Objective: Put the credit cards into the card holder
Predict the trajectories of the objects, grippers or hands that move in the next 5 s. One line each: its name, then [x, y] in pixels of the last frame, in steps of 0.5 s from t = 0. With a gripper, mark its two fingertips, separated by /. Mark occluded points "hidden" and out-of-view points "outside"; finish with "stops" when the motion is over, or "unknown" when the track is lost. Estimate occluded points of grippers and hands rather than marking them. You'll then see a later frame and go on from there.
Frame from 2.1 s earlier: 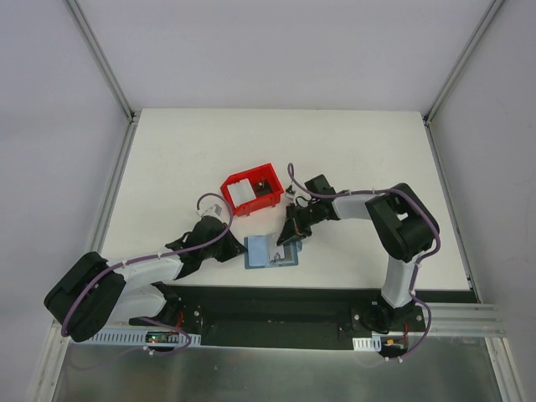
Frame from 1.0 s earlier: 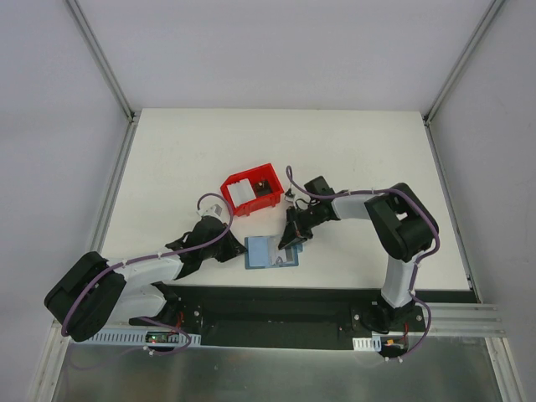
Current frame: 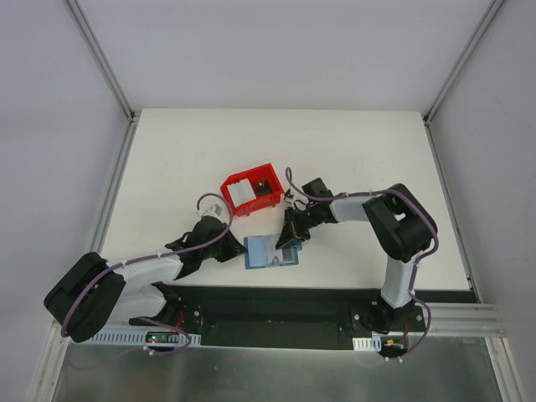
white credit card: [275, 250] [272, 251] [267, 252] [264, 253] [261, 254] [257, 256] stops
robot's right gripper: [277, 248]/[277, 248] [275, 249]/[275, 249] [270, 250]/[270, 250] [262, 250]/[266, 251] [262, 251]/[269, 252] [258, 255]/[263, 255] [259, 254]/[263, 254] [259, 253]/[265, 253] [254, 254]/[259, 253] [257, 253]/[267, 252] [258, 255]/[261, 254]

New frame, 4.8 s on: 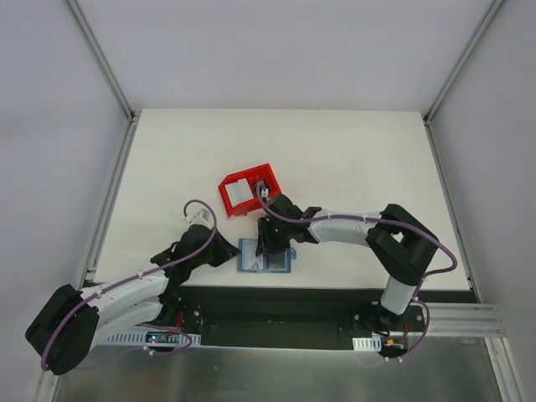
robot's right gripper: [257, 254]/[262, 254] [257, 251]/[265, 250] [244, 251]/[257, 247] [245, 252]/[256, 249] [255, 250]/[260, 249] [271, 242]/[275, 240] [280, 222]/[295, 218] [243, 182]/[261, 179] [238, 190]/[256, 187] [237, 191]/[251, 190] [241, 187]/[249, 186]

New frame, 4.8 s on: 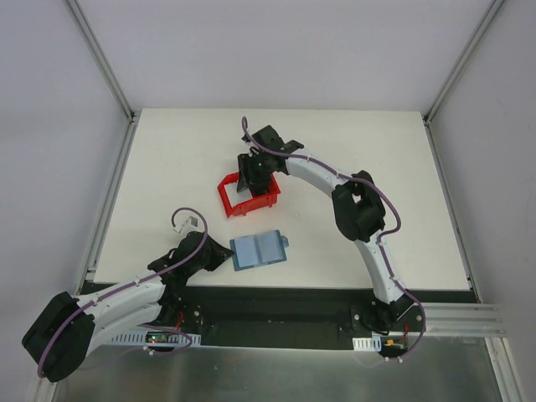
white credit card: hidden [249, 187] [261, 186] [271, 209] [267, 248] [265, 250] [261, 251] [252, 253] [250, 254] [249, 256] [252, 251]
robot's left gripper: [232, 251]/[232, 251] [233, 251]/[233, 251] [233, 252]/[233, 252] [235, 252]/[235, 252] [236, 252]/[236, 252] [236, 252]/[236, 252] [236, 252]/[236, 252] [236, 252]/[236, 252] [236, 252]/[236, 252] [236, 253]/[236, 253] [242, 239]/[242, 239]
robot's right gripper: [239, 190]/[250, 189] [246, 186]/[248, 186] [256, 172]/[256, 172] [276, 215]/[276, 215] [266, 239]/[266, 239] [267, 245]/[267, 245] [263, 247]/[263, 247] [255, 252]/[255, 252] [257, 249]/[266, 250] [246, 255]/[254, 255] [276, 243]/[294, 241]

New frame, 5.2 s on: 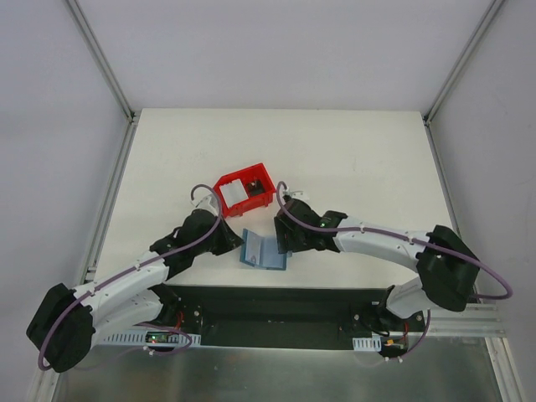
blue card holder: [264, 251] [268, 252] [275, 252] stops
robot's left gripper: [244, 241]/[244, 241] [246, 241]/[246, 241] [265, 240]/[265, 240] [283, 253]/[290, 251] [281, 255]/[287, 253] [273, 253]/[281, 252] [256, 251]/[269, 250] [264, 252]/[272, 252] stops
robot's right gripper: [280, 247]/[299, 244] [290, 248]/[292, 248] [299, 248]/[299, 248] [301, 246]/[301, 246] [289, 246]/[290, 246] [279, 247]/[280, 247] [280, 247]/[280, 247] [277, 247]/[280, 247] [279, 238]/[284, 238] [288, 246]/[290, 246] [286, 250]/[288, 250]

